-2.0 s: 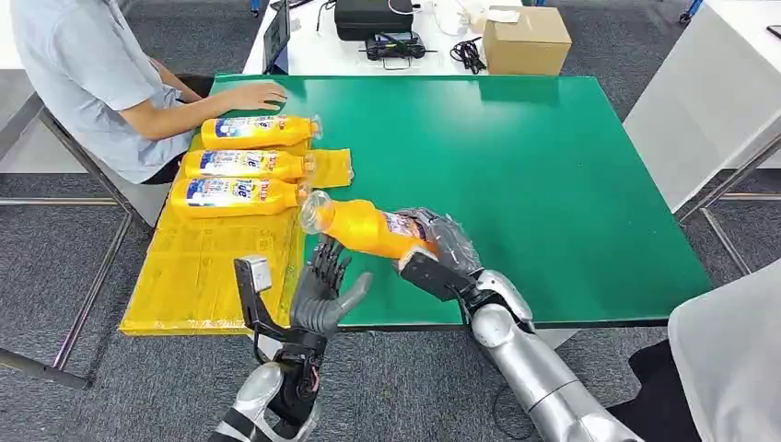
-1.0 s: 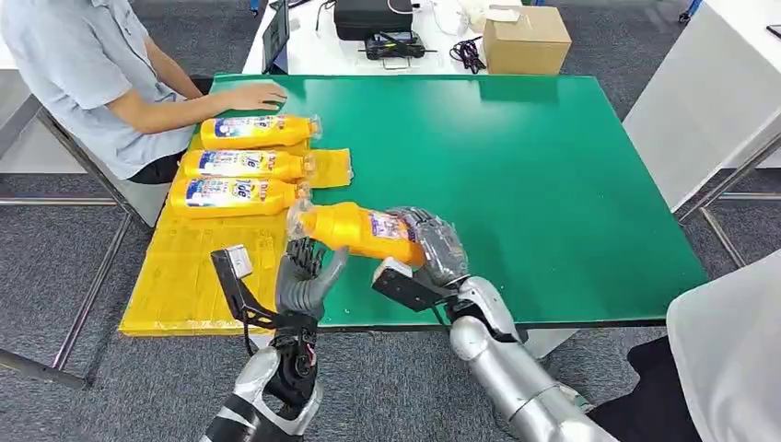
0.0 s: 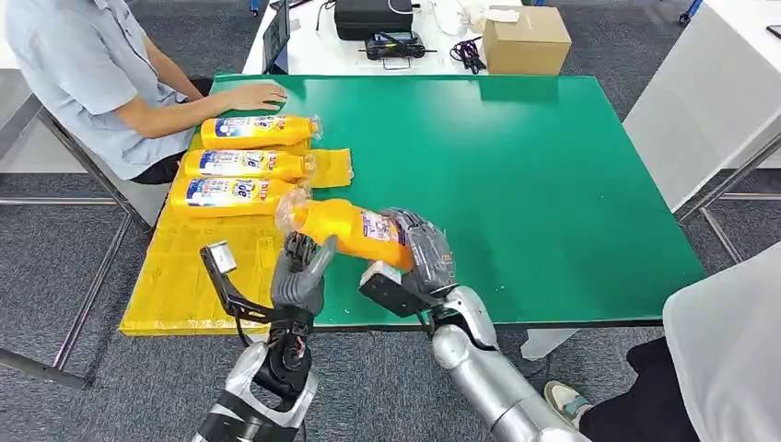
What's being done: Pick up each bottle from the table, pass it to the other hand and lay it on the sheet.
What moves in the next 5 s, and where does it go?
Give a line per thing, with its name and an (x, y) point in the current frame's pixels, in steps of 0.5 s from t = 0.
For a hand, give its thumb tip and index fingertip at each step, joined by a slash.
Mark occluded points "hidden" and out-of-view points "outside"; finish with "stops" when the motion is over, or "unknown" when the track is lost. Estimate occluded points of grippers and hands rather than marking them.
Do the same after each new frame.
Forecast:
orange detergent bottle: (355, 232) (353, 230) (350, 228) (343, 223) (340, 222) (337, 221) (328, 219) (321, 212) (331, 211) (334, 211) (269, 209)
left robot hand: (333, 237)/(304, 228) (321, 225)/(289, 226) (323, 219)/(290, 221) (333, 208)/(297, 215) (335, 208)/(298, 214) (337, 209)/(299, 213) (338, 204)/(294, 208) (342, 193)/(286, 199) (356, 194)/(300, 195) (359, 197)/(301, 193) (299, 220)/(277, 172)
right robot hand: (372, 264)/(379, 212) (362, 259)/(367, 208) (360, 259)/(365, 208) (358, 255)/(362, 201) (354, 255)/(360, 202) (350, 254)/(358, 203) (342, 252)/(352, 203) (334, 248)/(349, 199) (340, 247)/(354, 178) (345, 256)/(369, 192) (386, 251)/(410, 199)

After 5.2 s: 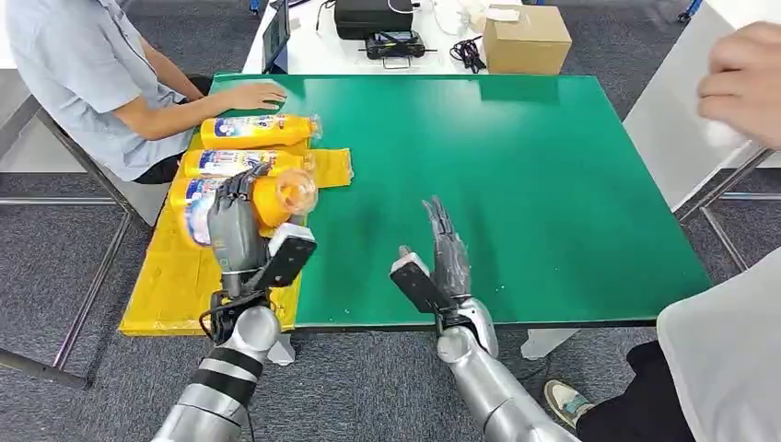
orange detergent bottle: (243, 208) (247, 229) (251, 251) (254, 265) stops
small white bottle: (730, 117) (693, 147) (657, 176) (640, 197) (647, 211) (659, 220) (686, 207) (738, 190) hidden hidden hidden
left robot hand: (276, 230)/(267, 164) (283, 251)/(278, 194) (290, 272)/(290, 224) (293, 285)/(298, 242) (293, 289)/(300, 243) (302, 281)/(304, 234) (309, 275)/(307, 234) (320, 274)/(318, 236) (331, 277)/(337, 243) (338, 283)/(349, 250) (341, 292)/(356, 246)
right robot hand: (403, 249)/(426, 201) (403, 257)/(432, 203) (404, 265)/(439, 205) (404, 269)/(442, 206) (408, 271)/(446, 210) (412, 271)/(449, 212) (415, 271)/(452, 213) (423, 273)/(460, 218) (430, 276)/(470, 221) (437, 280)/(478, 226) (444, 285)/(487, 230)
human hand on the right: (722, 85)/(710, 66) (686, 121)/(675, 102) (649, 157)/(639, 138) (630, 179)/(618, 161) (630, 196)/(618, 179) (636, 210)/(623, 196) (659, 201)/(644, 184) (708, 182)/(692, 164) (754, 167)/(740, 147) outside outside

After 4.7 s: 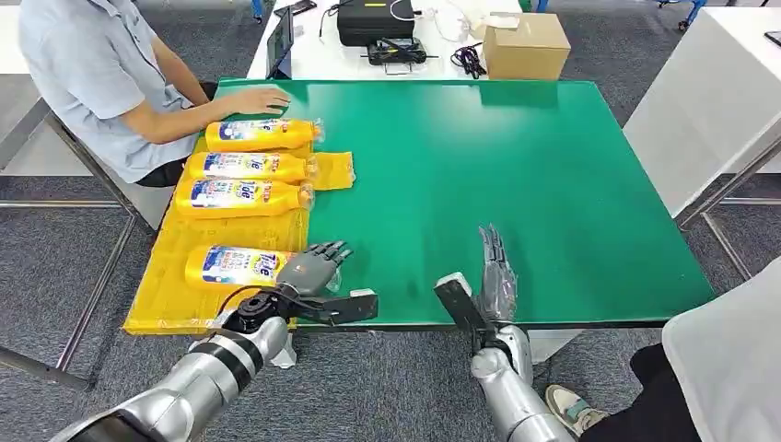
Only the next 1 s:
left robot hand: (339, 284)/(351, 252) (343, 297)/(359, 243) (351, 302)/(364, 236)
right robot hand: (439, 282)/(481, 228) (447, 287)/(490, 232) (454, 286)/(502, 234)
human hand on the left: (275, 90)/(292, 99) (273, 87)/(290, 96) (261, 71)/(272, 70)

